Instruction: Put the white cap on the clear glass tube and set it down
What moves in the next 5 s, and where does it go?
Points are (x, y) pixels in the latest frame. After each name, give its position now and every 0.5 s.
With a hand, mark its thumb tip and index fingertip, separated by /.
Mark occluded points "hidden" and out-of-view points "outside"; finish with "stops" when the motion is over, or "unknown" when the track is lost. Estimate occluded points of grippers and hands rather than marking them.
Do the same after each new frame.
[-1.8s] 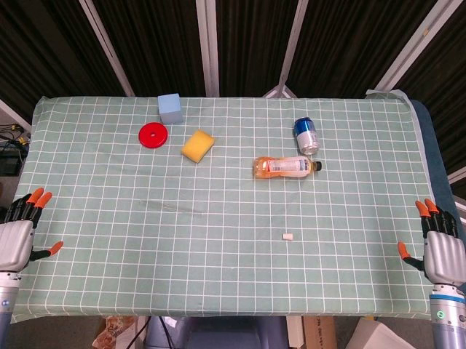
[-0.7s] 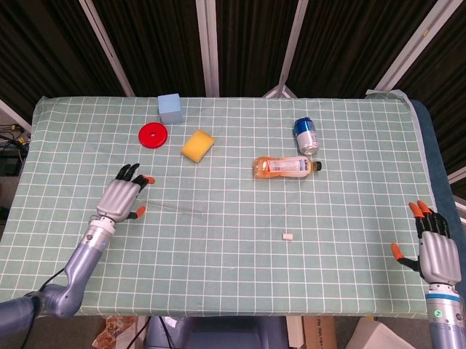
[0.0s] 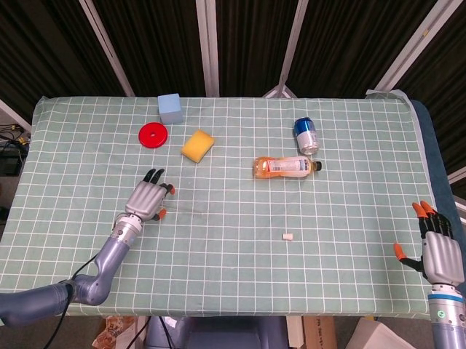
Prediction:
clear glass tube: (171, 207) (171, 207) (171, 207) (173, 205) (181, 196) (177, 188) (171, 183) (167, 181) (162, 179) (159, 178) (159, 178)
left robot hand: (165, 211)/(173, 192) (165, 212)/(173, 198) (162, 213)/(169, 200) (164, 210)/(170, 201) (172, 202)/(178, 193) (169, 193)/(175, 183) (162, 189)/(168, 180) (158, 188)/(164, 179) (154, 186)/(160, 177) (151, 185)/(157, 175) (150, 185)/(157, 175)
right robot hand: (396, 244)/(414, 204) (397, 244)/(415, 204) (397, 244)/(415, 204) (396, 244)/(414, 204) (388, 242)/(405, 201) (353, 238)/(358, 209) (322, 239)/(321, 221) (305, 242)/(303, 227) (296, 242)/(295, 230) (293, 241)/(293, 232) (290, 241)/(290, 233)

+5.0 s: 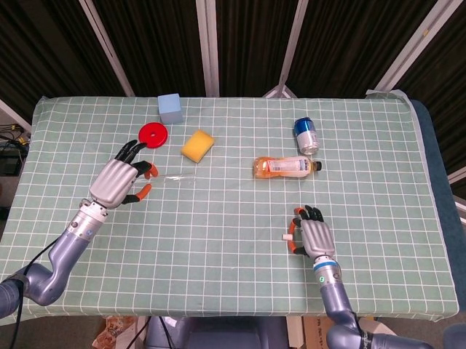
clear glass tube: (159, 178) (159, 179) (182, 183) (202, 187) (208, 189) (212, 191) (216, 193) (219, 194) stops
white cap: (288, 237) (287, 236) (295, 206) (297, 181) (278, 177) (267, 179) (260, 183) (259, 184) (257, 186) (256, 187) (254, 188)
left robot hand: (150, 185)/(157, 175) (151, 185)/(157, 177) (179, 189)/(184, 180) (202, 193)/(206, 183) (205, 195)/(210, 186) (206, 197)/(211, 188) (210, 201)/(215, 191) (212, 202)/(217, 193) stops
right robot hand: (290, 241)/(290, 233) (289, 241)/(290, 233) (297, 211)/(298, 202) (300, 186)/(300, 176) (281, 182)/(280, 172) (272, 184)/(269, 174) (264, 187)/(261, 178) (263, 188)/(260, 179) (262, 189)/(259, 180) (260, 190)/(257, 181) (258, 191)/(254, 183)

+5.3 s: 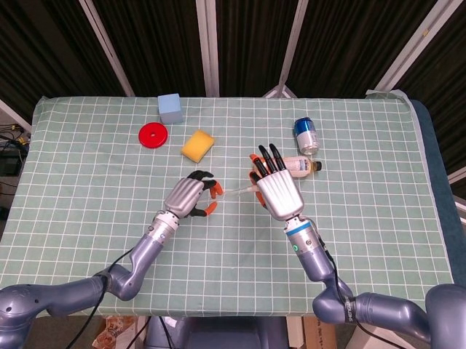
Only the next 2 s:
clear glass tube: (222, 194) (220, 194) (208, 191) (195, 202) (189, 212)
white cap: (253, 188) (250, 188) (240, 186) (226, 203) (218, 220)
left robot hand: (216, 203)/(221, 194) (214, 202)/(219, 193) (199, 197)/(205, 188) (185, 207)/(191, 199) (174, 212)/(183, 193)
right robot hand: (257, 192)/(253, 183) (260, 191)/(256, 178) (277, 188)/(267, 149) (287, 188)/(281, 146) (293, 191)/(287, 151)

